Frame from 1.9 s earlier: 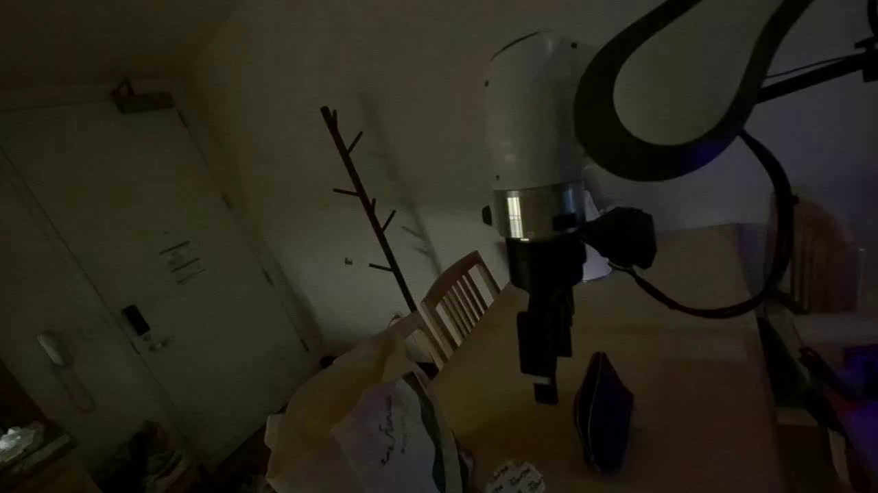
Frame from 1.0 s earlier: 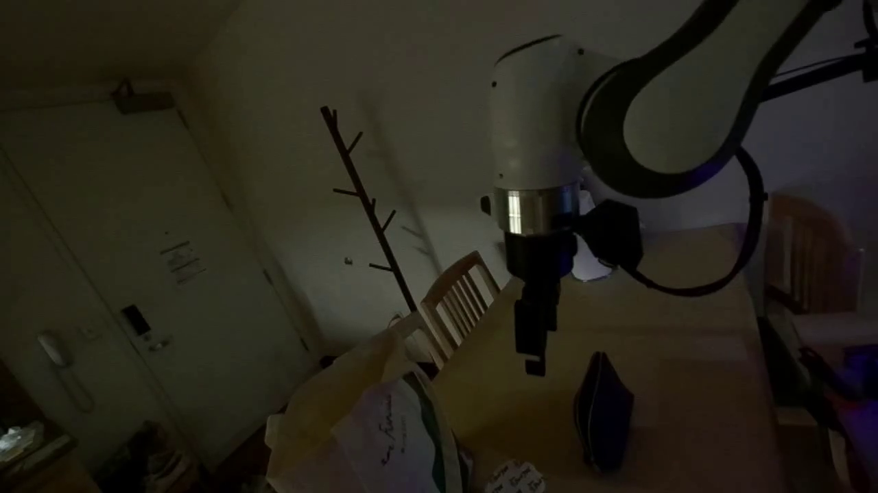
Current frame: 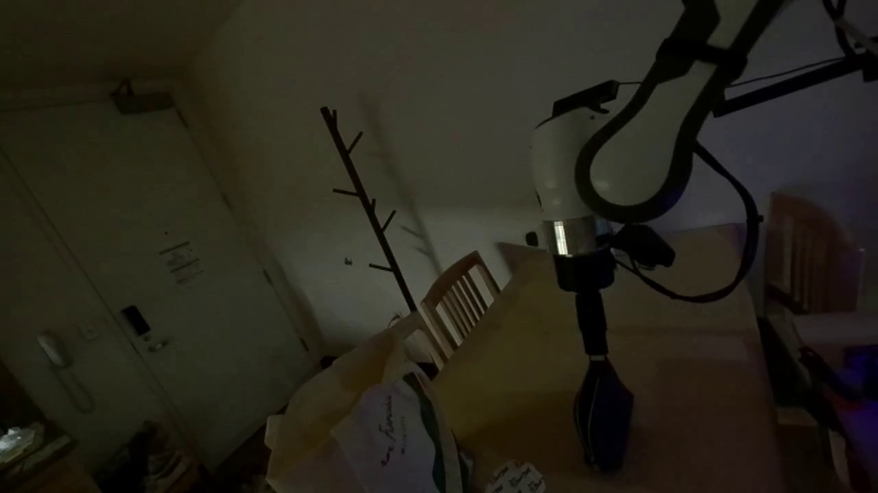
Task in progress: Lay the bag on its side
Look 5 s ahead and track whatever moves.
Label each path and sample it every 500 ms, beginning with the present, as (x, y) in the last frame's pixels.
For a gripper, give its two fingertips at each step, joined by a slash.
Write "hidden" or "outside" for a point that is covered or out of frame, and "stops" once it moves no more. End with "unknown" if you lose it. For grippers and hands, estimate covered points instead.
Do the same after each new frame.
black two-finger gripper: (599, 370)/(595, 353) (635, 379)/(614, 360) (671, 368)/(628, 358) (677, 368)/(622, 365) (667, 382)/(602, 377) (645, 398)/(586, 391) (641, 412)/(586, 403) (633, 426)/(586, 413) (624, 430)/(587, 412) (621, 413)/(588, 395) (619, 383)/(587, 368)

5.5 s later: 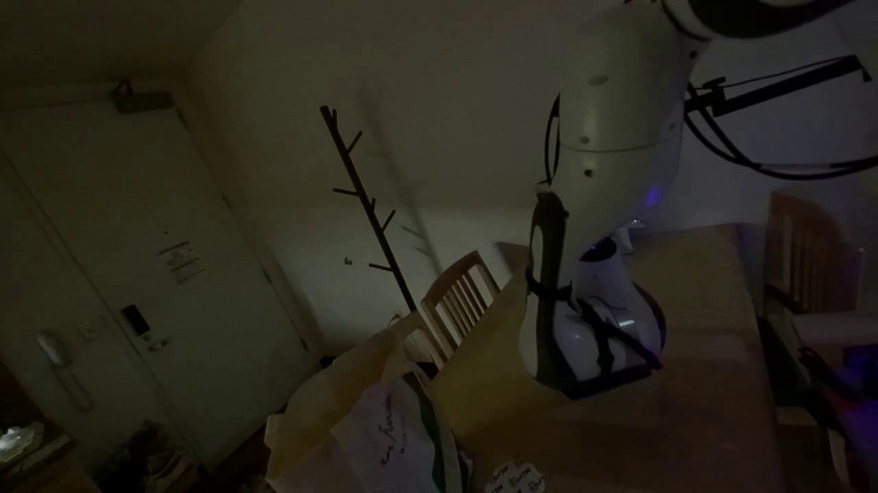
dark zippered pouch bag: hidden hidden hidden (583, 433) (579, 441) (582, 450) (602, 462) (624, 473) (632, 469) (631, 464) (612, 445)
black two-finger gripper: (617, 355)/(586, 342) (625, 374)/(592, 363) (617, 399)/(583, 388) (605, 457)/(577, 431) (593, 492)/(576, 461) (600, 492)/(582, 477) (627, 492)/(599, 491) (664, 492)/(621, 492) (689, 492)/(639, 492) (696, 492)/(645, 492) (676, 492)/(632, 475)

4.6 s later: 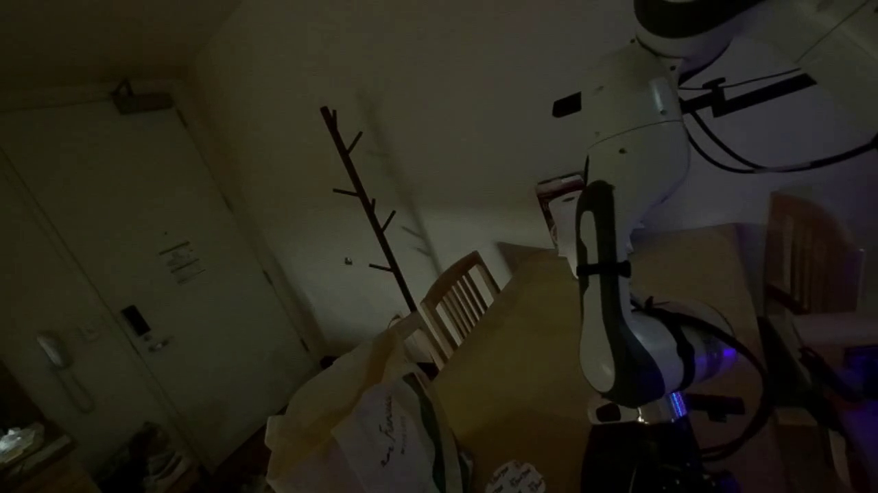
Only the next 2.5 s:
dark zippered pouch bag: (630, 463) (608, 441) (603, 434) (607, 441) (616, 457) (617, 459)
black two-finger gripper: (697, 492)/(645, 492) (671, 492)/(629, 470) (654, 491)/(626, 457) (674, 492)/(640, 474) (704, 492)/(659, 491) (716, 492)/(665, 492)

